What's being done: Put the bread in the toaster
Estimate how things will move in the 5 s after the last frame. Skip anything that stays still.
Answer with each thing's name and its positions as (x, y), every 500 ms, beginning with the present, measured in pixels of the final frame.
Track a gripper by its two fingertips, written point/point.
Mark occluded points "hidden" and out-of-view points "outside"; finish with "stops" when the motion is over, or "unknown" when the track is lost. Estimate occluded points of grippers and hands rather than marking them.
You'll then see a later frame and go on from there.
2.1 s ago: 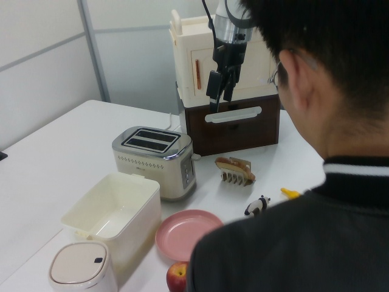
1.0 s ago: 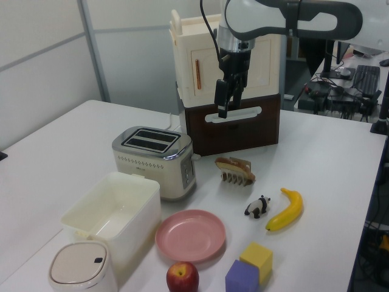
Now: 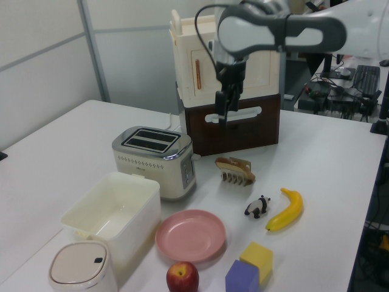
slice of bread: (235, 171) (235, 171) (235, 171) (235, 171) (235, 171) (235, 171) (235, 169) (234, 168) (229, 159) (222, 140) (200, 124)
gripper: (234, 112)/(223, 125) (228, 127)/(217, 142) (231, 140)/(222, 156) (234, 152)/(227, 169) (237, 157)/(230, 174) (237, 157)/(230, 174) (235, 162)/(233, 168) (234, 162)/(233, 165) (229, 152)/(228, 155) (224, 134)/(223, 136) (208, 114)/(207, 117)

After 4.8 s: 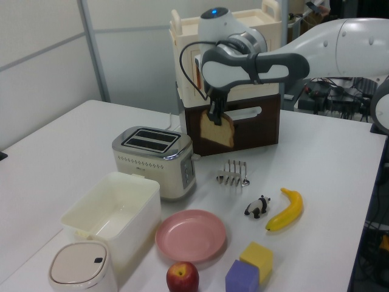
slice of bread: (217, 128) (182, 119) (156, 115) (152, 123) (147, 128) (147, 128) (144, 123) (143, 123) (145, 128) (148, 134) (152, 136)
gripper: (220, 123)/(218, 125) (186, 113)/(185, 115) (162, 110)/(160, 112) (161, 115)/(159, 117) (152, 127)/(150, 129) (151, 126)/(149, 129) (150, 121)/(148, 124) (150, 119)/(148, 121) (151, 123)/(149, 126) (154, 129)/(152, 132) (159, 131)/(156, 135)

